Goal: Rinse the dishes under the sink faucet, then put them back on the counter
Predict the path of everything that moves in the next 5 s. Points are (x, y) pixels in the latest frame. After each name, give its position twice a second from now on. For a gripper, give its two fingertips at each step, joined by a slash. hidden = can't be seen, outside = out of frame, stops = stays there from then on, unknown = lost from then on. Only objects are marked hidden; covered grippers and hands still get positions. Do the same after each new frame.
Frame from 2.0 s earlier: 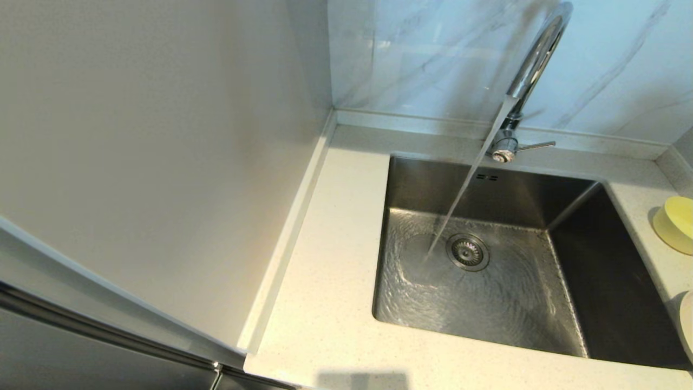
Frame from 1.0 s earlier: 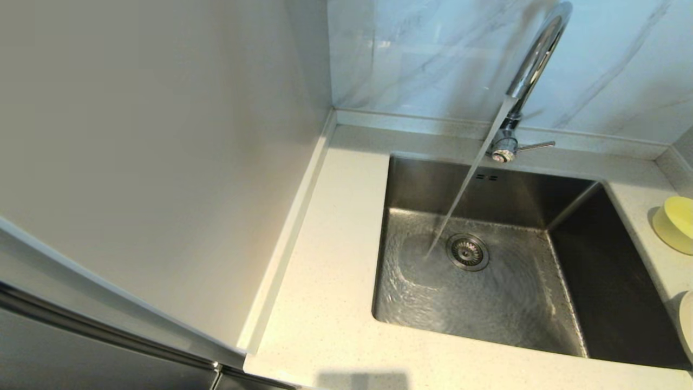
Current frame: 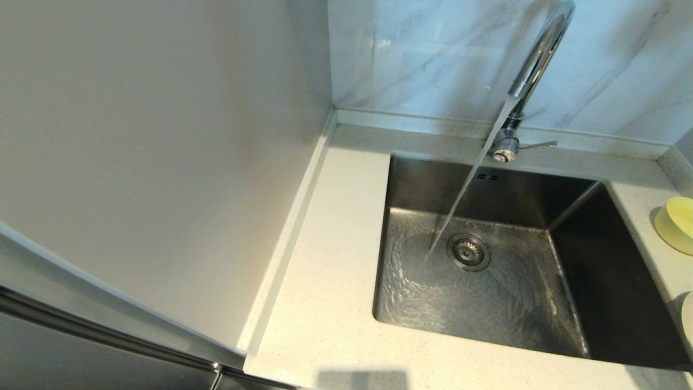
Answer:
robot's right gripper: outside (672, 151)/(675, 150) (591, 157)/(593, 157) (564, 163)/(565, 163) (554, 154)/(555, 154) (547, 147)/(548, 147) (547, 141)/(549, 141) (548, 127)/(550, 127) (543, 117)/(544, 117) (544, 145)/(546, 144) (578, 138)/(579, 138)

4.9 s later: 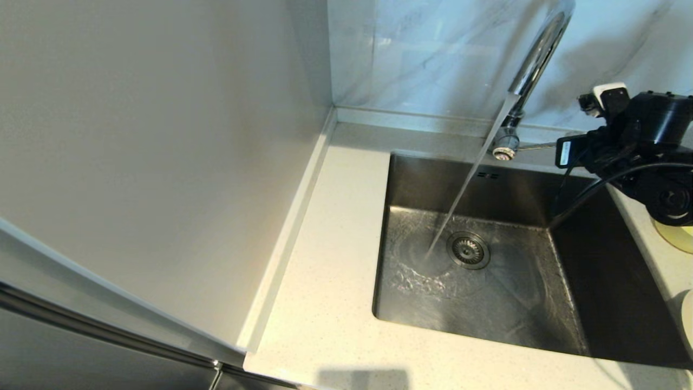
robot's right gripper: (570, 140)/(572, 140) (649, 147)/(651, 147) outside outside outside outside (673, 221)/outside (652, 214)/outside (640, 219)/outside (644, 221)/(685, 224) (664, 226)/(666, 226)

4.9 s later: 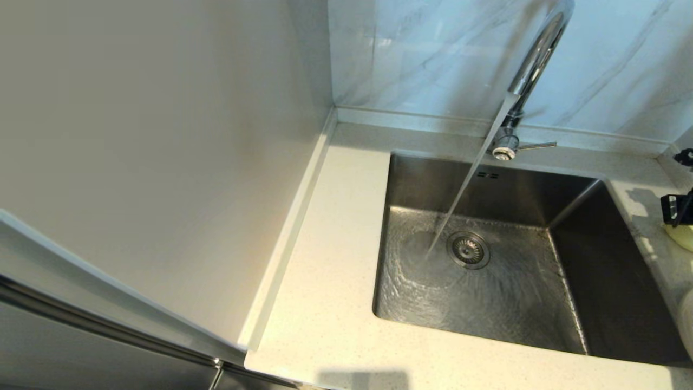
yellow bowl: (685, 224) (666, 223) (646, 222) (625, 220) (587, 208) (548, 195) (512, 184) (502, 181) (498, 179) (500, 190) (504, 209)
robot's right gripper: (665, 226)/(666, 226) (647, 213)/(649, 213) (625, 211)/(627, 211) (598, 215)/(600, 216) (552, 189)/(553, 190) (518, 170)/(519, 170) (497, 174)/(498, 174) (486, 171)/(487, 171) (483, 170)/(483, 170) (483, 172)/(483, 173) (490, 225)/(491, 225)

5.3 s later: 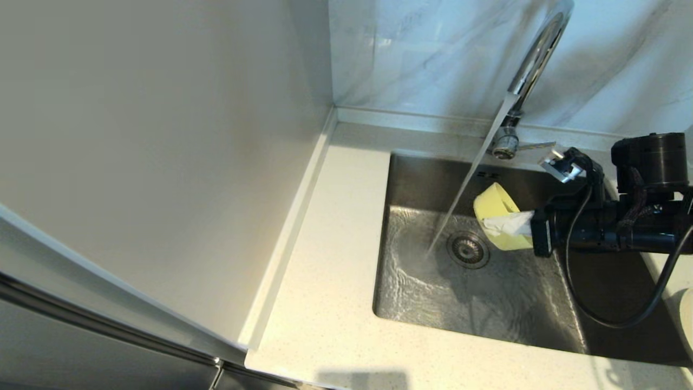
yellow bowl: (504, 217) (486, 203) (471, 197) (474, 207) (496, 204) (515, 182) (531, 183) (562, 172) (607, 156) (679, 142) (669, 177)
robot's right gripper: (484, 224)/(485, 224) (468, 212)/(468, 211) (453, 203)/(454, 202) (452, 214)/(453, 213) (481, 211)/(482, 211) (520, 136)/(520, 138) (533, 155)/(532, 157) (552, 158)/(551, 160) (617, 116)/(616, 118) outside (648, 172)/(650, 173)

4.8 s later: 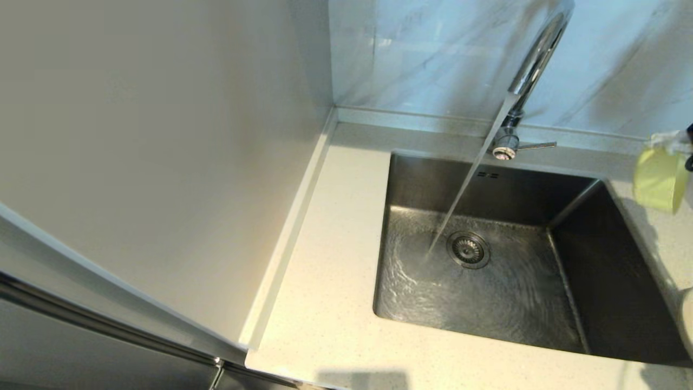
yellow bowl: (662, 178) (680, 176) (676, 183) (679, 194) (678, 209) (675, 216) (672, 221) stops
robot's right gripper: (654, 147)/(655, 148) (643, 183)/(645, 183) (634, 189)/(636, 188) (650, 203)/(652, 202) (650, 217)/(652, 217) (648, 226)/(650, 225) (632, 231)/(662, 224) (659, 221)/outside outside outside outside

